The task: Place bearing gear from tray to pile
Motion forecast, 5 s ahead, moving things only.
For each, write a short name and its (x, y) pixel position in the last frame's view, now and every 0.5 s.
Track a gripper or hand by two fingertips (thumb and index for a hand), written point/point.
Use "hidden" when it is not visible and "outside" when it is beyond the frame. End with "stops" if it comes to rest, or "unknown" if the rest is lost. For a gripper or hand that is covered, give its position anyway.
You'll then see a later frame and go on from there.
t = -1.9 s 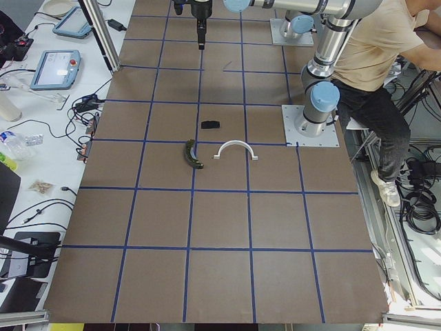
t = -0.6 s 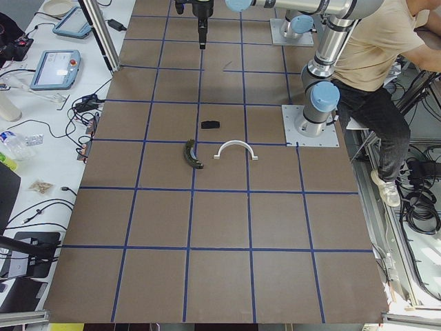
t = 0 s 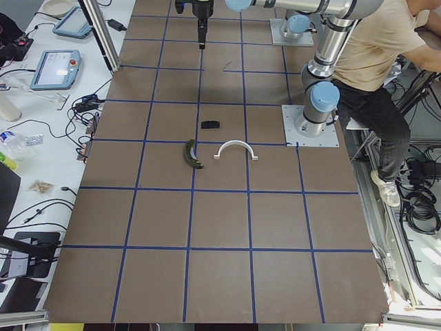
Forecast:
hand on the left: outside outside outside outside outside outside outside (364, 101)/(361, 108) (369, 98)/(367, 104) (376, 102)/(379, 109) (381, 85)/(385, 93)
hand on the right: outside outside outside outside outside outside outside (369, 107)/(366, 117) (375, 104)/(371, 113) (376, 103)/(374, 110) (379, 99)/(377, 106)

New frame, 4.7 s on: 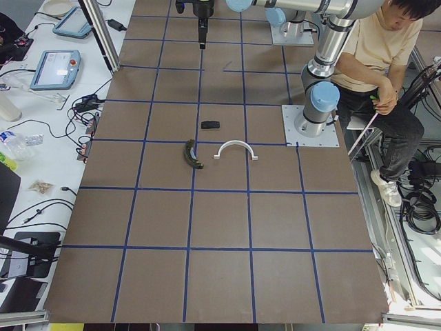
small black bearing gear: hidden hidden hidden hidden hidden hidden (207, 55) (208, 58) (210, 63) (212, 68) (212, 68)
hand on the left: (378, 103)/(383, 112) (383, 73)/(387, 81) (386, 50)/(389, 56) (386, 39)/(389, 44) (386, 28)/(389, 31) (390, 60)/(391, 68) (394, 79)/(394, 89) (395, 83)/(394, 95) (394, 80)/(394, 92) stops
hand on the right: (376, 102)/(376, 109) (380, 98)/(378, 104) (383, 95)/(379, 102) (382, 96)/(379, 102) (382, 97)/(378, 103) (380, 96)/(377, 103) (379, 94)/(376, 100) (378, 93)/(377, 99) stops
robot's left gripper: (203, 49)/(204, 35) (203, 49)/(204, 35) (203, 49)/(204, 35) (203, 49)/(204, 35) (203, 49)/(204, 35) (203, 49)/(204, 35) (203, 49)/(204, 35) (203, 50)/(204, 35) (200, 54)/(201, 39) (199, 71)/(199, 57) (200, 71)/(200, 59)
robot's right gripper: outside outside outside outside (200, 12)/(200, 10) (203, 32)/(203, 29) (207, 52)/(207, 50) (212, 67)/(212, 64) (211, 69)/(211, 63) (202, 46)/(202, 36) (201, 15)/(200, 7)

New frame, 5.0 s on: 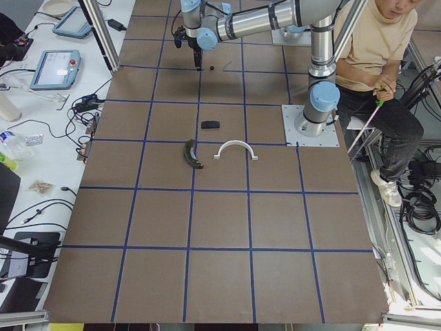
small black bearing gear: (212, 68) (212, 68) (212, 68) (212, 68) (212, 68) (208, 69) (204, 71) (204, 85) (205, 104) (207, 122) (212, 130)
robot's left gripper: (199, 71)/(199, 59) (205, 68)/(204, 57) (210, 72)/(209, 62) (212, 75)/(211, 65) (211, 74)/(211, 66) (211, 72)/(210, 68) (206, 72)/(205, 68) (200, 88)/(200, 84) (201, 108)/(202, 103) (210, 130)/(210, 125) (213, 136)/(214, 129)
robot's right gripper: (200, 17)/(200, 8) outside outside outside outside outside outside outside outside outside outside

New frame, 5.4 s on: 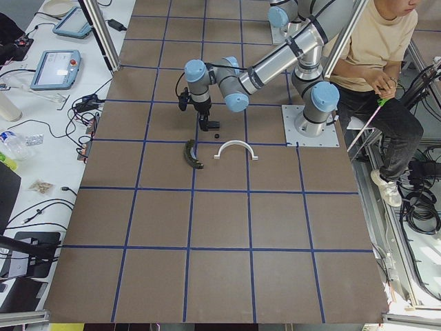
hand on the left: (389, 78)/(391, 90) (391, 78)/(393, 90) (391, 78)/(393, 90) (391, 77)/(393, 88) (390, 72)/(394, 82) (388, 67)/(394, 75) (387, 60)/(395, 67) (388, 47)/(395, 53) (389, 34)/(395, 38) (390, 27)/(395, 30) (390, 27)/(395, 31)
robot's left gripper: (207, 131)/(208, 118) (196, 97)/(197, 83) (199, 62)/(199, 49) (204, 48)/(205, 35) (204, 50)/(205, 37) (203, 50)/(203, 37) (202, 50)/(203, 37) (202, 52)/(203, 39) (201, 63)/(200, 51) (200, 70)/(200, 58) (206, 75)/(206, 64)
robot's right gripper: outside outside (199, 1)/outside (198, 26)/(198, 23) (199, 50)/(199, 47) (204, 66)/(205, 63) (211, 72)/(212, 69) (207, 67)/(208, 58) (201, 36)/(202, 27) (213, 9)/(214, 0) outside

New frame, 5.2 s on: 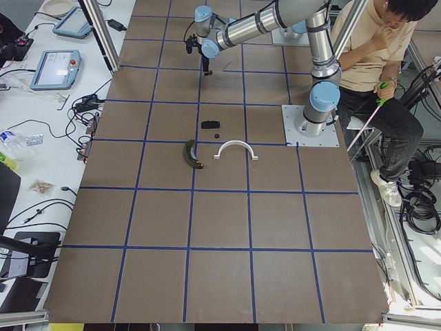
small black bearing gear: (210, 72) (210, 72) (210, 72) (206, 71) (200, 76) (198, 90) (207, 110) (213, 117) (219, 124) (225, 130) (225, 130)
hand on the left: (390, 28)/(395, 31) (399, 33)/(403, 39) (401, 59)/(404, 65) (396, 79)/(396, 87) (390, 91)/(389, 100) (386, 92)/(386, 101) (388, 92)/(387, 101) (386, 93)/(385, 103) (384, 95)/(383, 105) (381, 97)/(381, 107) (380, 95)/(380, 106)
hand on the right: (378, 88)/(379, 97) (379, 90)/(380, 98) (381, 91)/(381, 99) (384, 93)/(382, 100) (385, 94)/(382, 101) (383, 93)/(380, 101) stops
robot's left gripper: (208, 76)/(209, 66) (210, 78)/(211, 67) (209, 77)/(210, 70) (209, 75)/(209, 73) (198, 77)/(199, 74) (196, 93)/(198, 90) (209, 116)/(210, 112) (220, 129)/(222, 125) (224, 132)/(225, 128) (222, 134)/(225, 124) (211, 122)/(216, 108)

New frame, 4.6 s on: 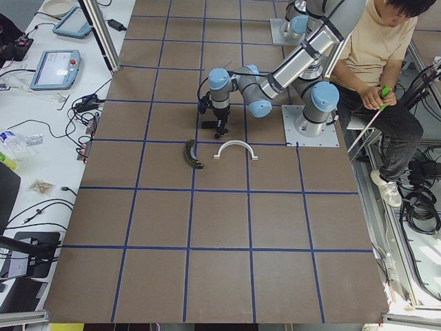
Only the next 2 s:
robot's left gripper: (221, 134)/(224, 123) (211, 119)/(215, 104) (206, 73)/(208, 59) (211, 49)/(210, 35) (213, 47)/(211, 33)

